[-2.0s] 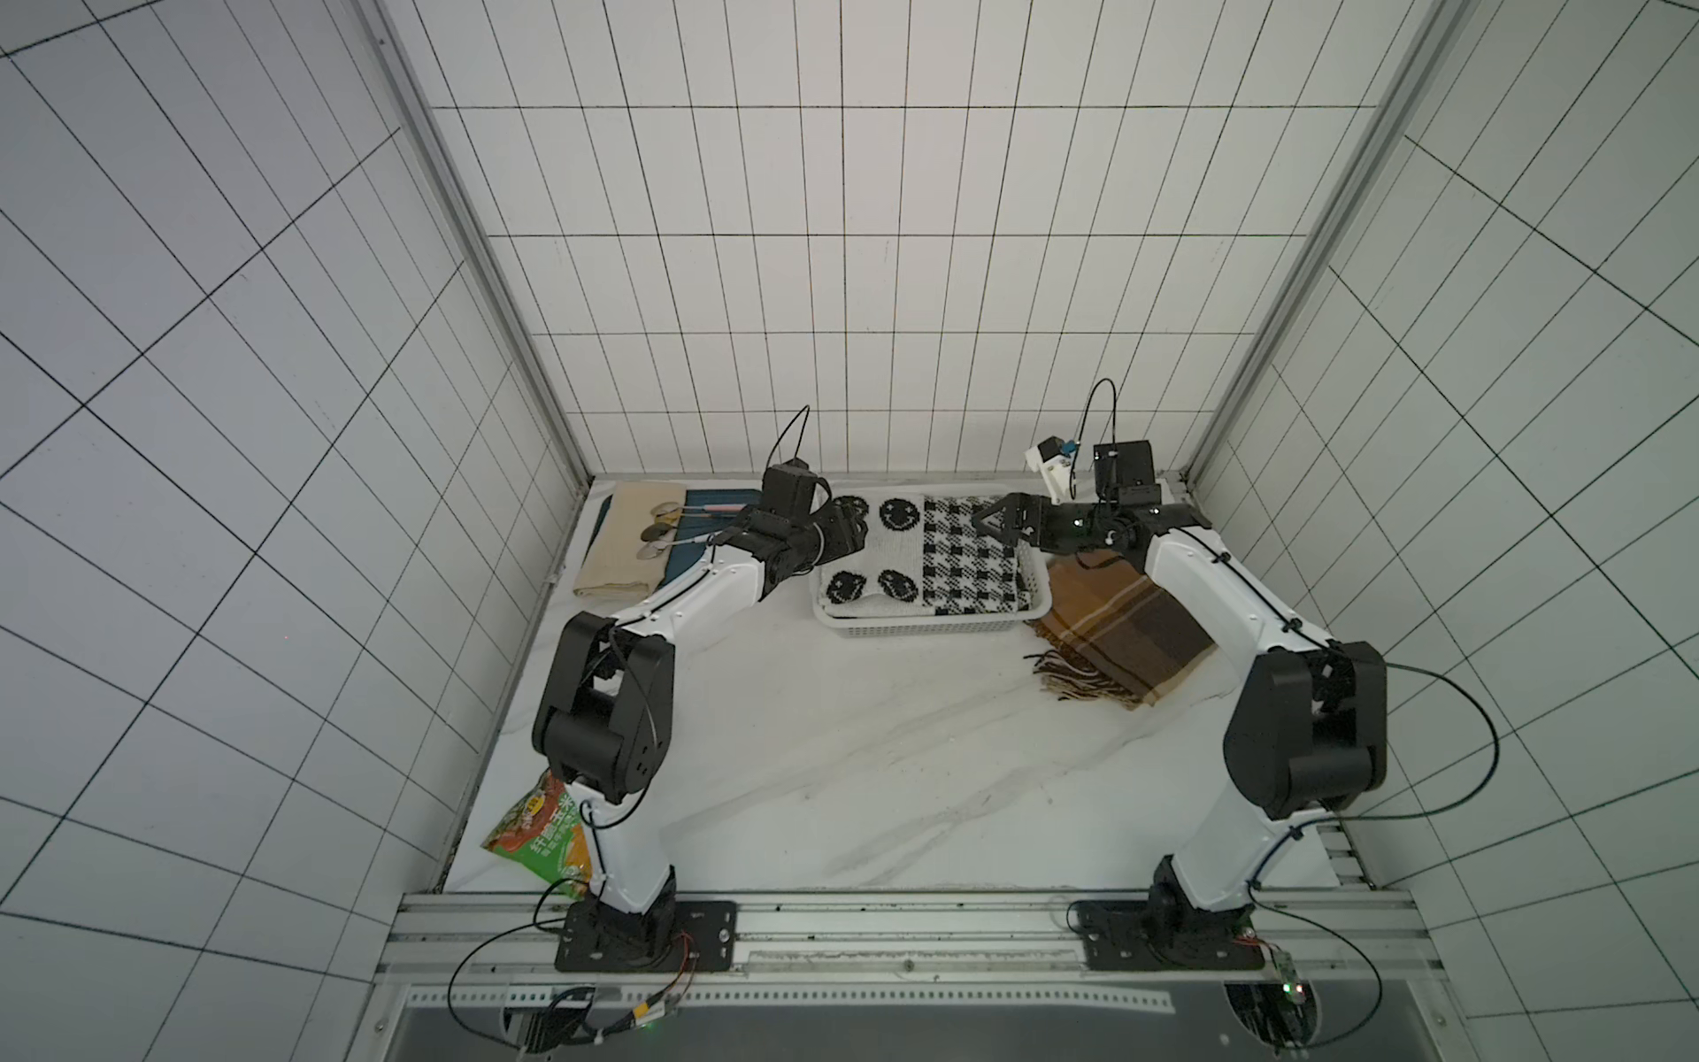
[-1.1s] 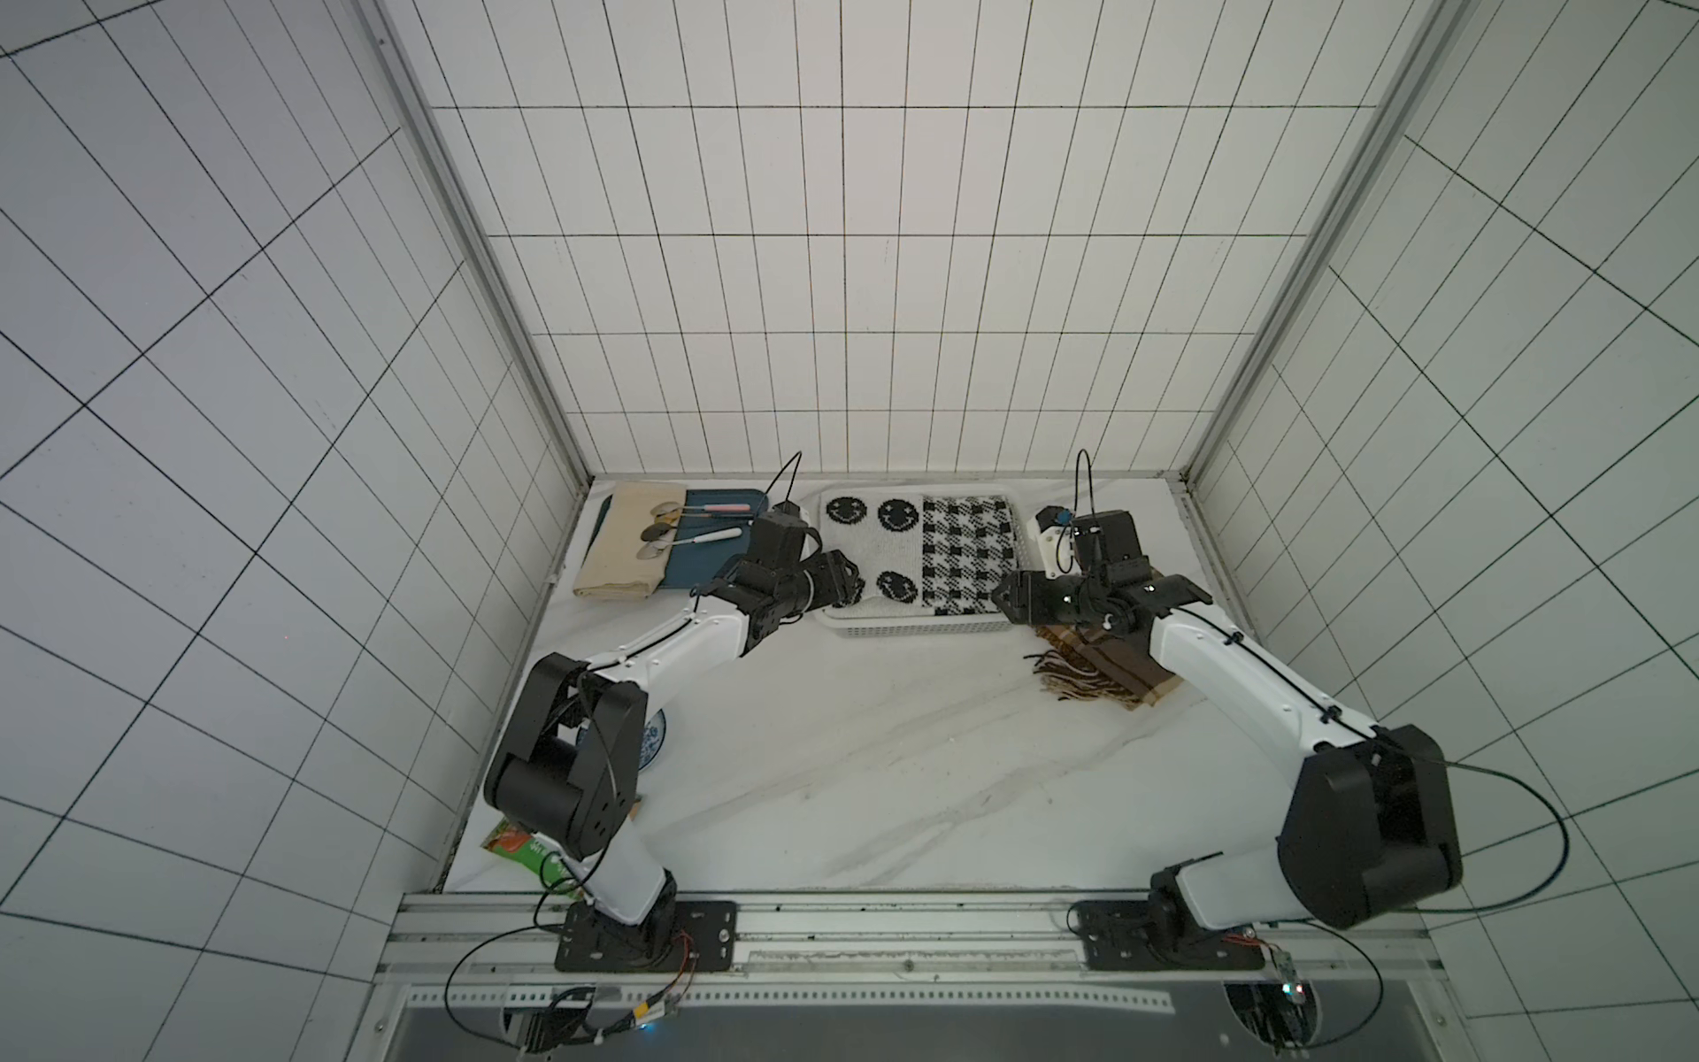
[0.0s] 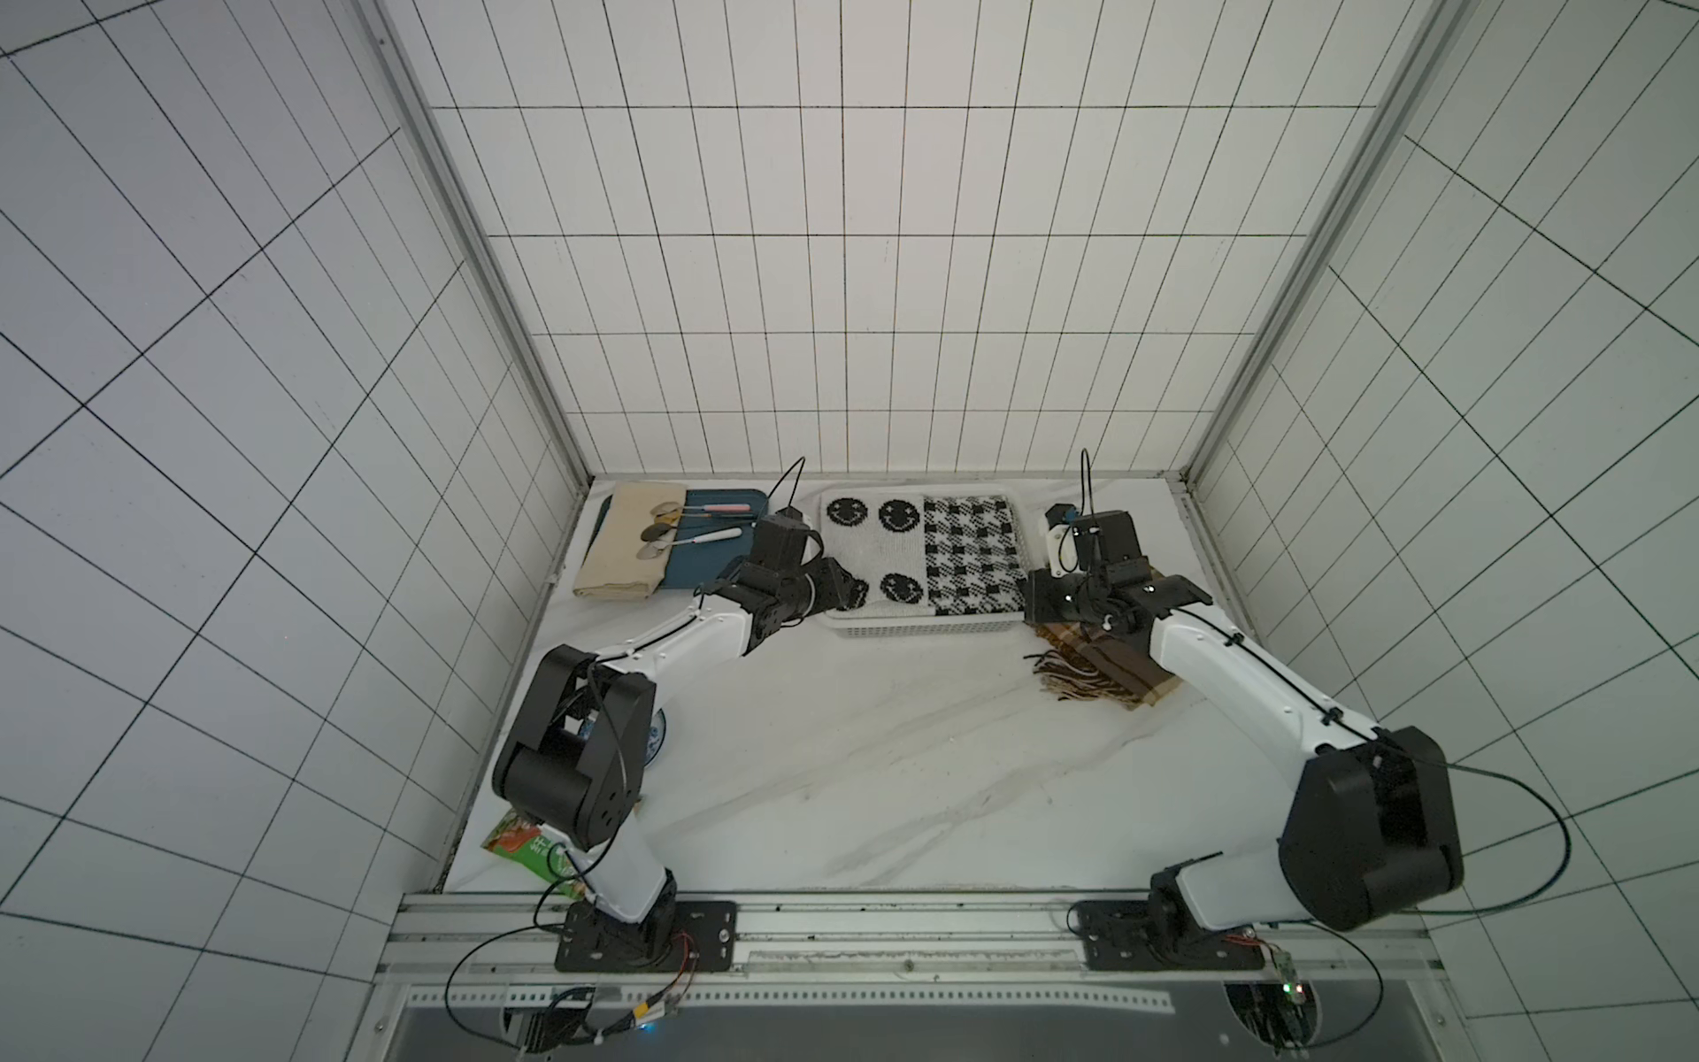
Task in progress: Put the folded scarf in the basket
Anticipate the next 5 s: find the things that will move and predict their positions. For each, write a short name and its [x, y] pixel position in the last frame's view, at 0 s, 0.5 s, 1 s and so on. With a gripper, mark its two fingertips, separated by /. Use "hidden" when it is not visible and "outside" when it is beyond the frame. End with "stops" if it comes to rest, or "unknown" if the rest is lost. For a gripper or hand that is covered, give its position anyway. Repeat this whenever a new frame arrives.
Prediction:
brown plaid fringed scarf: [1120, 619] [1120, 619] [1120, 619] [1120, 619] [1120, 619] [1119, 620] [1116, 625] [1114, 636] [1110, 640] [1110, 640] [1104, 652]
robot's left gripper: [832, 587]/[852, 580] [834, 590]/[839, 588] [828, 586]/[844, 581] [821, 591]/[854, 581] [784, 597]/[839, 581] [786, 670]/[840, 663] [800, 678]/[854, 674] stops
robot's right gripper: [1026, 591]/[1028, 591] [1033, 602]/[1036, 602] [1032, 602]/[1039, 601] [1021, 597]/[1056, 594] [1050, 627]/[1089, 625] [1097, 656]/[1134, 663] [1091, 679]/[1120, 685] [1045, 736]/[1074, 739] [1066, 689]/[1106, 691] [1058, 691]/[1095, 691] [1070, 712]/[1086, 713]

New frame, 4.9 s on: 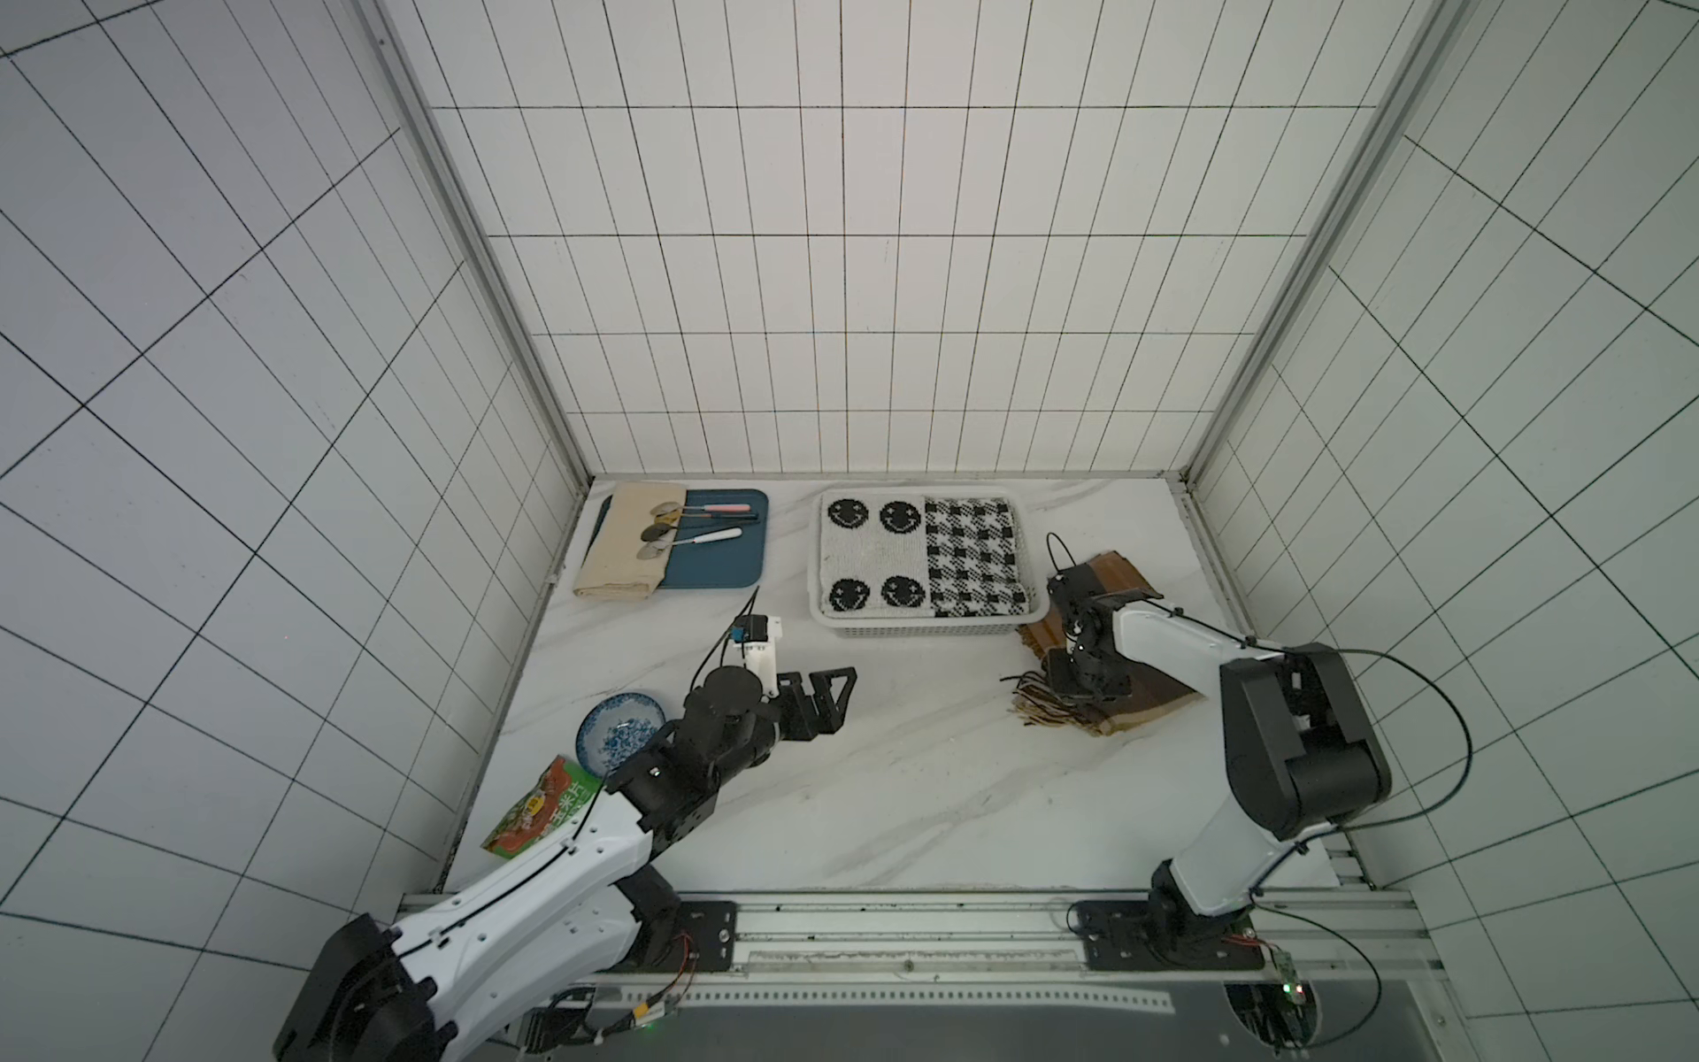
brown plaid fringed scarf: [1110, 640] [1081, 702] [1014, 742] [998, 749] [998, 749] [976, 748] [948, 746] [946, 744] [944, 742] [941, 744] [933, 761]
robot's left gripper: [800, 676]/[853, 672] [802, 676]/[854, 672] [811, 682]/[863, 679] [838, 690]/[887, 697] [876, 705]/[928, 723] [895, 706]/[926, 718] [847, 782]/[864, 787] [806, 708]/[857, 716] [834, 693]/[881, 698] [866, 710]/[894, 713] [840, 766]/[882, 774]
robot's right gripper: [1070, 702]/[1087, 702] [1039, 772]/[1055, 770] [976, 834]/[995, 821] [973, 821]/[1018, 798] [1017, 774]/[1066, 769] [1006, 778]/[1053, 774] [969, 749]/[1012, 738] [966, 727]/[1013, 713] [991, 731]/[1039, 734] [1001, 756]/[1049, 766] [970, 737]/[1011, 743]

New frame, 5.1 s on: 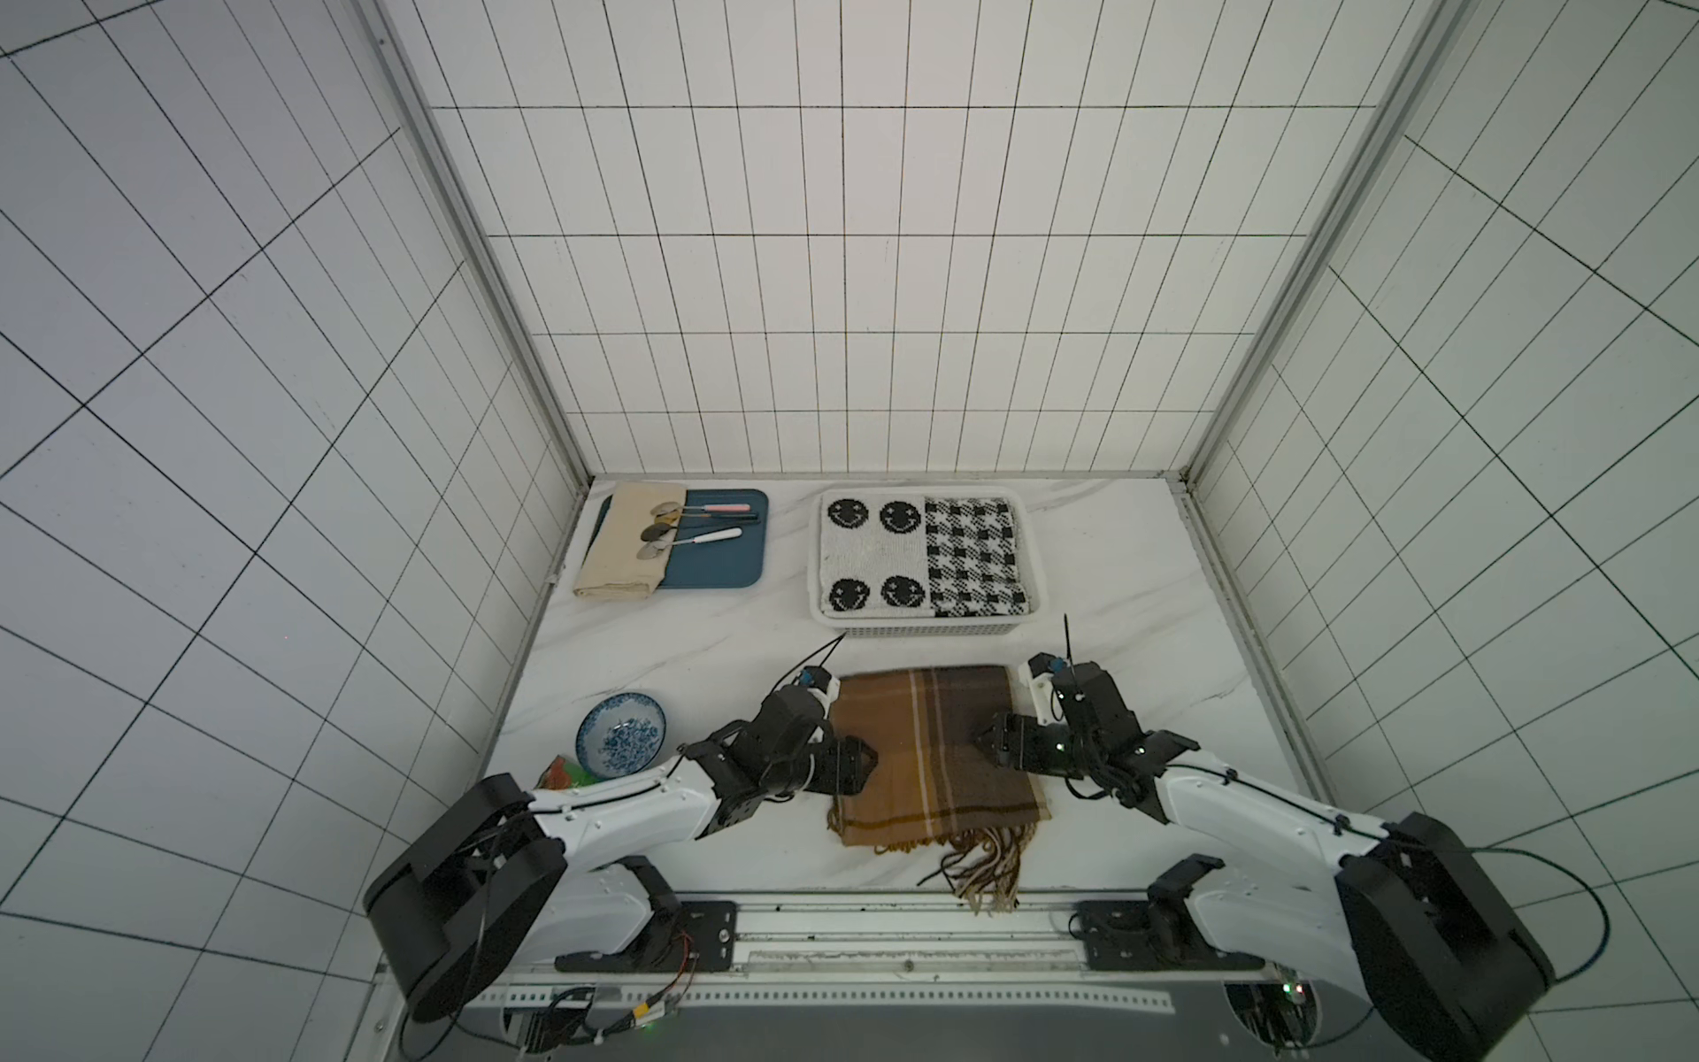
brown plaid fringed scarf: [932, 765] [932, 762] [926, 759] [941, 620] [936, 498] [932, 504] [929, 536] stops
robot's left gripper: [829, 754]/[875, 759] [873, 741]/[893, 742] [879, 725]/[883, 726] [891, 582]/[896, 583] [885, 435]/[888, 433] [882, 477]/[885, 476] [882, 508]/[886, 506] [843, 522]/[860, 514] [856, 495]/[878, 484] [871, 536]/[871, 536] [837, 544]/[854, 538]
robot's right gripper: [974, 738]/[1015, 745] [956, 740]/[976, 742] [961, 737]/[966, 736] [972, 602]/[978, 600] [985, 455]/[991, 454] [977, 489]/[982, 488] [973, 528]/[978, 527] [983, 550]/[997, 550] [978, 539]/[1010, 537] [986, 521]/[1024, 516] [974, 547]/[1006, 543]

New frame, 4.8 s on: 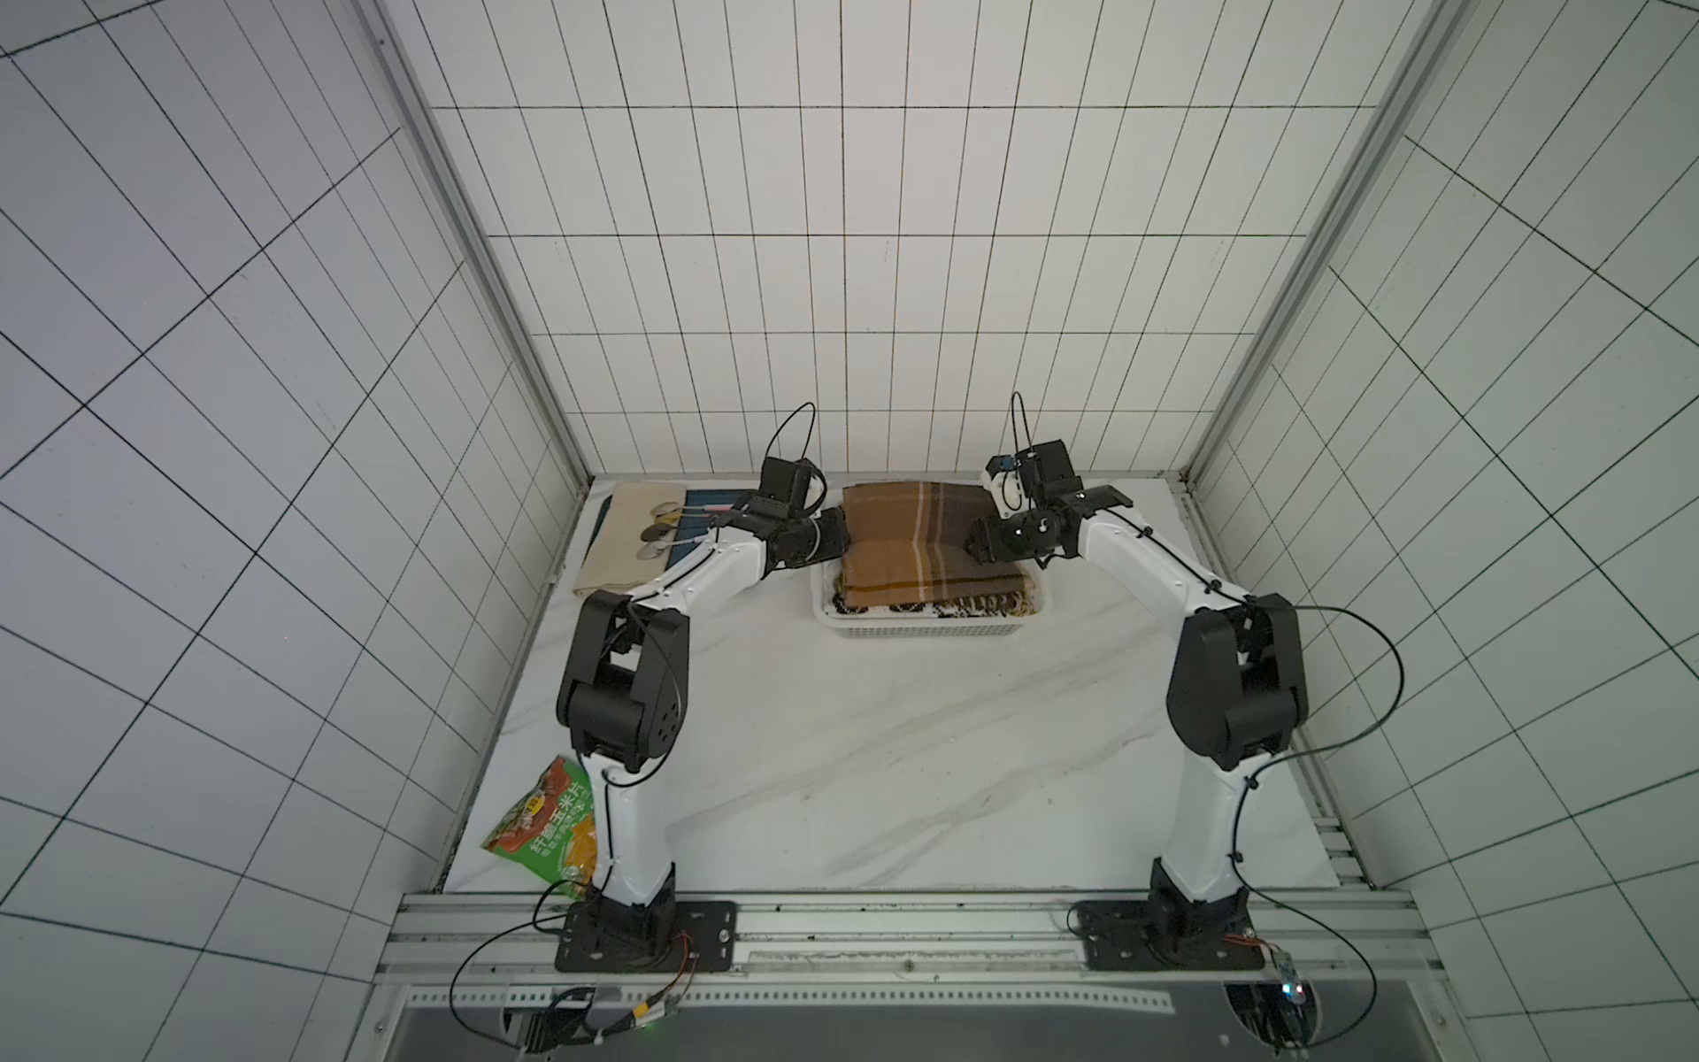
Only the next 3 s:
robot's left gripper: [845, 541]/[851, 539] [812, 534]/[837, 528] [673, 621]/[740, 617] [624, 613]/[689, 597] stops
robot's right gripper: [971, 545]/[1004, 540] [973, 529]/[1027, 518] [1047, 635]/[1114, 618] [1139, 612]/[1210, 627] [1118, 607]/[1182, 618] [1114, 611]/[1178, 622] unknown

